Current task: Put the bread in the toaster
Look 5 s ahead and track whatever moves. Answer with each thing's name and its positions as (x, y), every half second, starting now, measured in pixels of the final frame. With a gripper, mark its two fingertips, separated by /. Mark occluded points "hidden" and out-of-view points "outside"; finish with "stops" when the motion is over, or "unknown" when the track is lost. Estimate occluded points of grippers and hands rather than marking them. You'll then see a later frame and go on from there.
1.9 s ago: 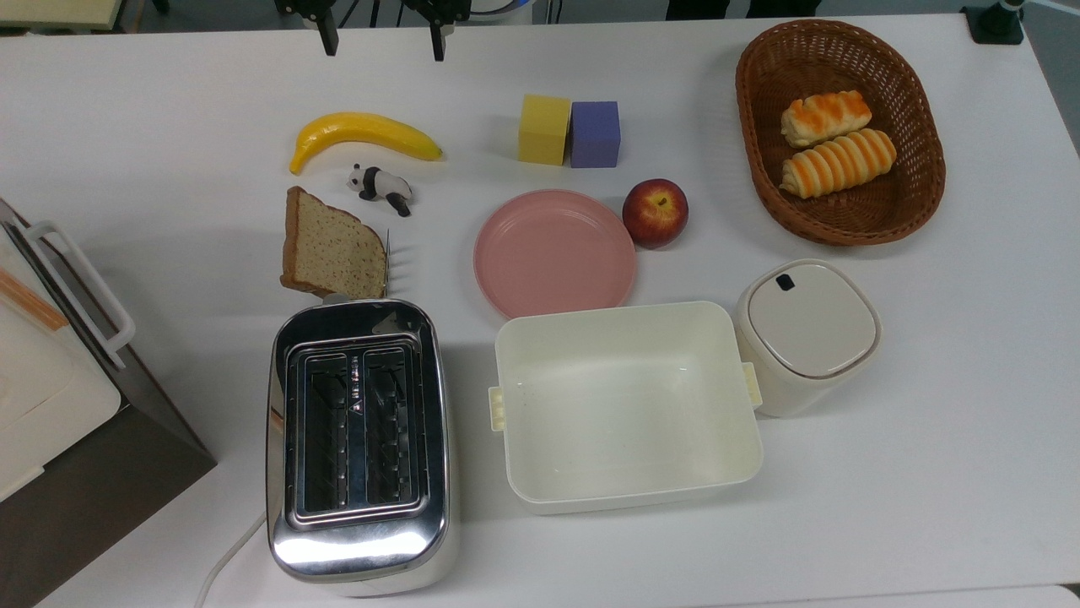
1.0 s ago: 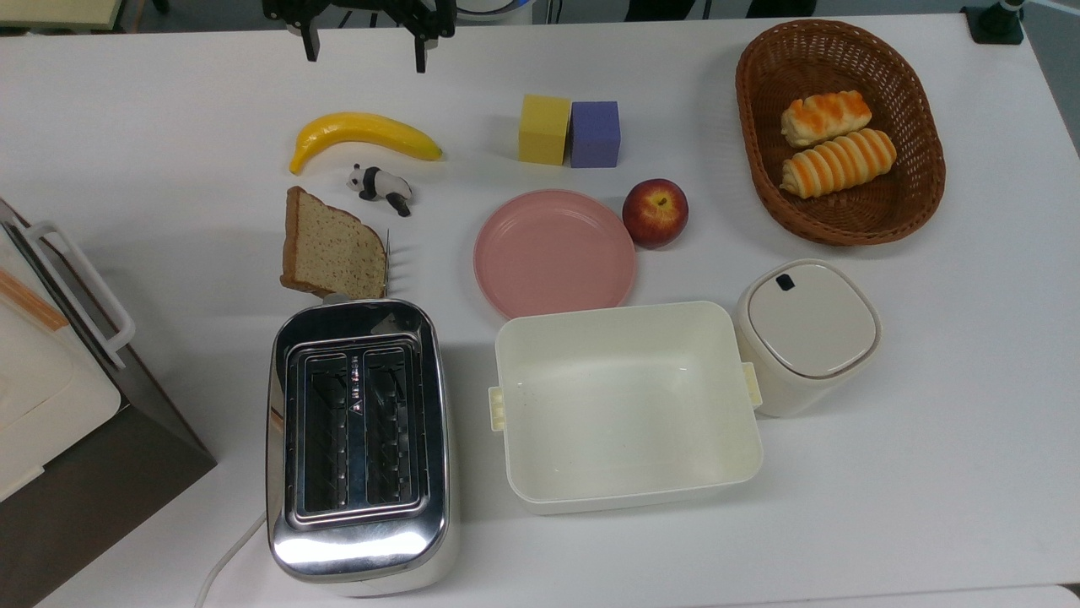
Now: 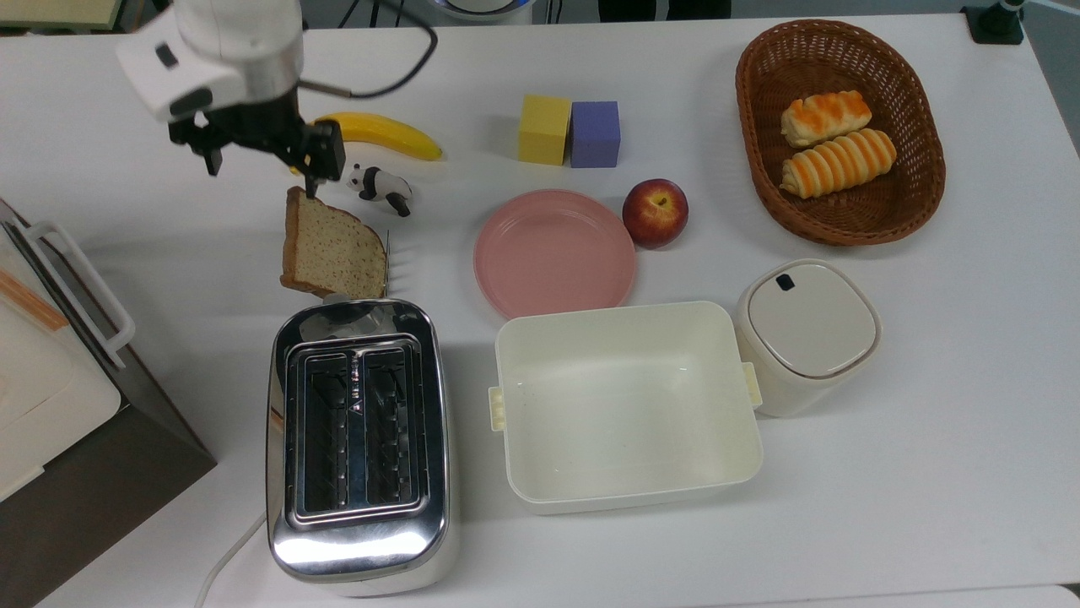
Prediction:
slice of brown bread: (332, 250) (332, 250) (332, 250) (332, 250) (315, 264) (315, 268) (316, 241) (314, 187) (315, 185) (332, 254) (343, 312)
gripper: (221, 169)/(310, 190) (230, 189)/(315, 208) (244, 199)/(325, 218) (247, 206)/(326, 224) (268, 223)/(296, 230) (279, 230)/(290, 232) (298, 191)/(306, 193) (301, 133)/(309, 136) (283, 96)/(292, 98) (290, 175)/(300, 177) (313, 250)/(322, 252)

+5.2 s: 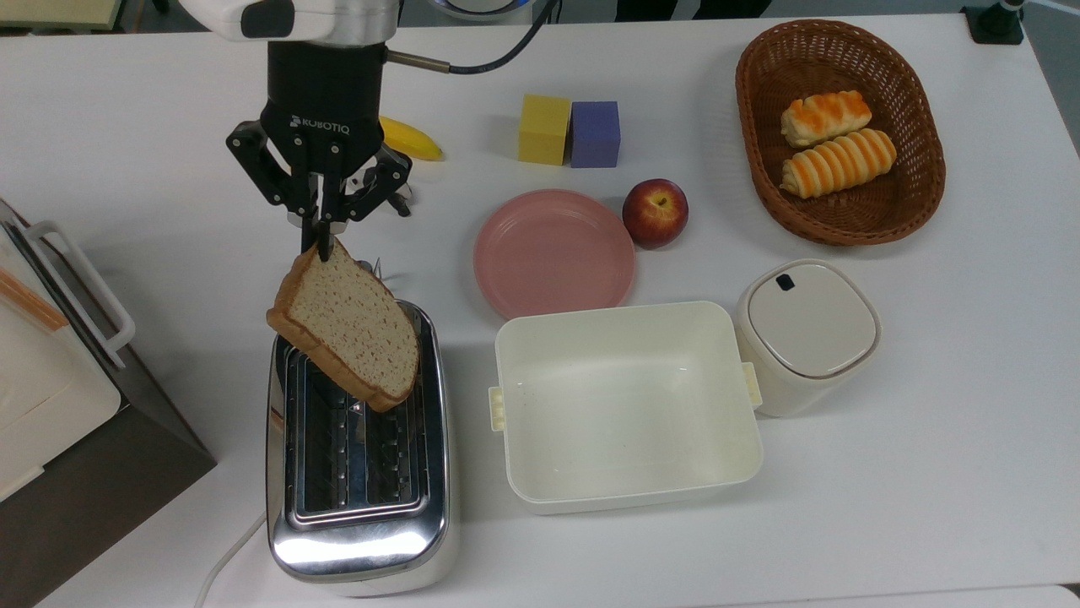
slice of brown bread: (344, 326) (312, 324) (311, 348) (315, 354) (323, 365) (327, 367) (305, 386) stops
gripper: (311, 253)/(320, 255) (281, 252)/(290, 254) (277, 280)/(286, 282) (276, 283)/(285, 285) (284, 296)/(293, 298) (292, 303)/(304, 305) (259, 286)/(357, 308) (262, 285)/(366, 308) (249, 212)/(355, 242) (258, 184)/(362, 214) (260, 160)/(363, 191)

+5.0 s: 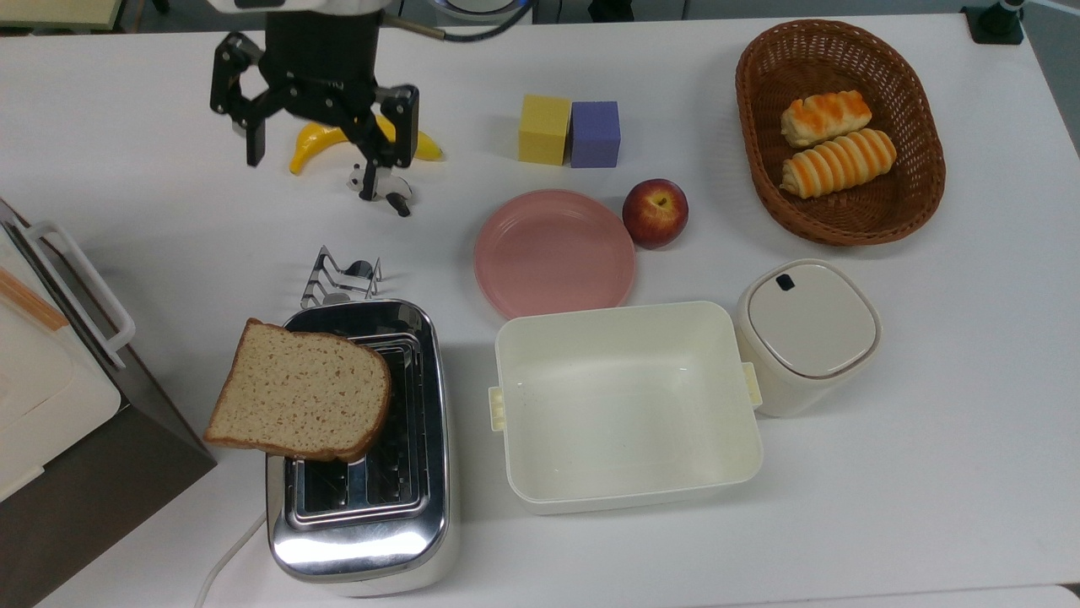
gripper: (259, 164)/(363, 196) (301, 24)/(404, 52) outside/(433, 14) (331, 9)/(432, 28) (328, 51)/(429, 72) (304, 230)/(399, 257) (294, 247)/(392, 275) (284, 318)/(385, 345) (282, 324)/(382, 351) (293, 344)/(393, 368) (311, 356)/(409, 377)

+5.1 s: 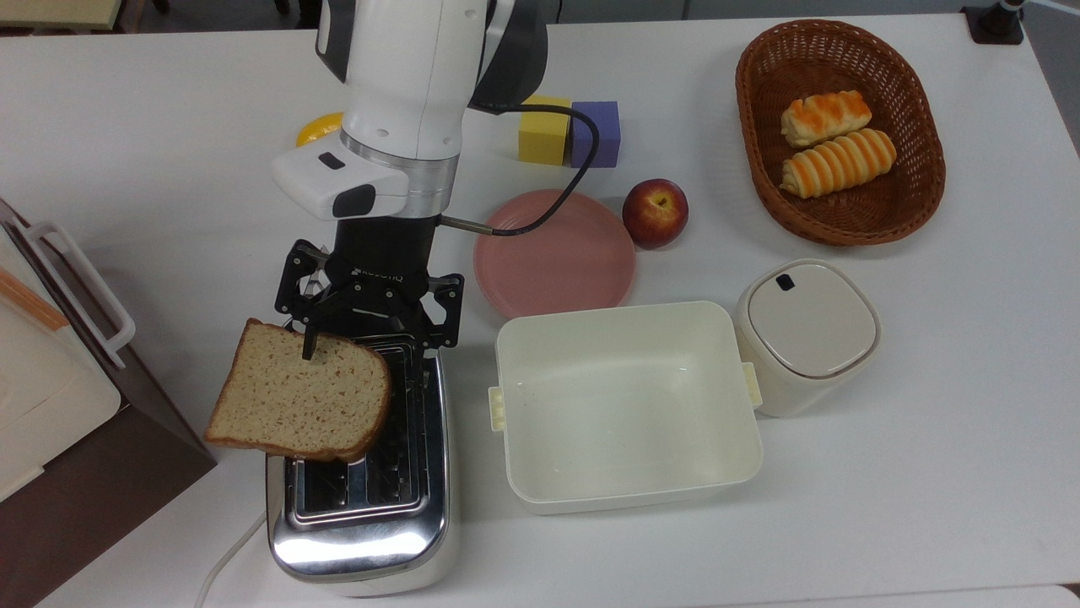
slice of brown bread: (300, 390) (300, 392) (295, 397) (290, 397) (278, 387) (296, 347) (416, 317) (449, 313) (442, 324) (412, 324) (401, 341)
gripper: (312, 357)/(409, 377) (314, 363)/(409, 383) (326, 378)/(374, 388) (335, 382)/(352, 386) (318, 372)/(334, 376) (295, 311)/(314, 316) (443, 274)/(461, 276) (478, 279)/(494, 280) (446, 291)/(462, 292) (418, 290)/(433, 291) (415, 309)/(429, 310)

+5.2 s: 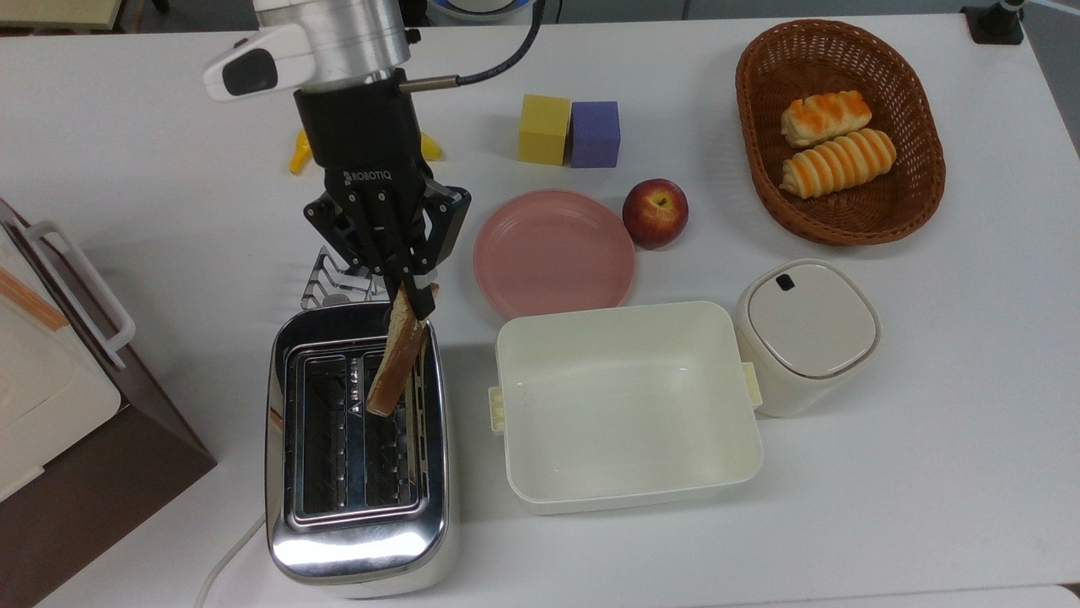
slice of brown bread: (398, 348) (376, 367) (380, 384) (385, 390) (404, 392) (411, 394) (411, 399) (405, 402) (396, 403) (382, 402) (370, 406)
gripper: (408, 315)/(423, 316) (382, 330)/(397, 331) (395, 349)/(410, 349) (404, 357)/(420, 357) (410, 357)/(425, 357) (422, 358)/(437, 358) (423, 363)/(438, 363) (421, 370)/(435, 370) (405, 370)/(420, 370) (384, 370)/(397, 370) (362, 372)/(375, 372)

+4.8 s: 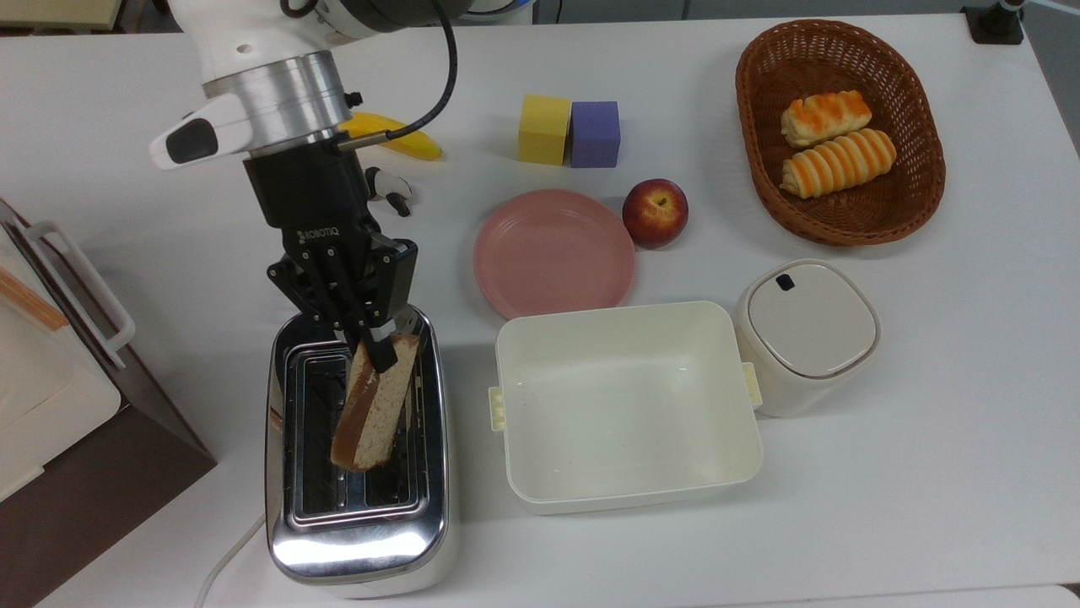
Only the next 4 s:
slice of brown bread: (373, 402) (368, 410) (365, 415) (359, 423) (387, 436) (396, 439) stops
gripper: (373, 370)/(386, 370) (364, 377)/(377, 376) (360, 381)/(373, 381) (348, 387)/(361, 387) (341, 392)/(371, 391) (306, 380)/(396, 374) (286, 113)/(395, 100) outside (356, 2)/(456, 11)

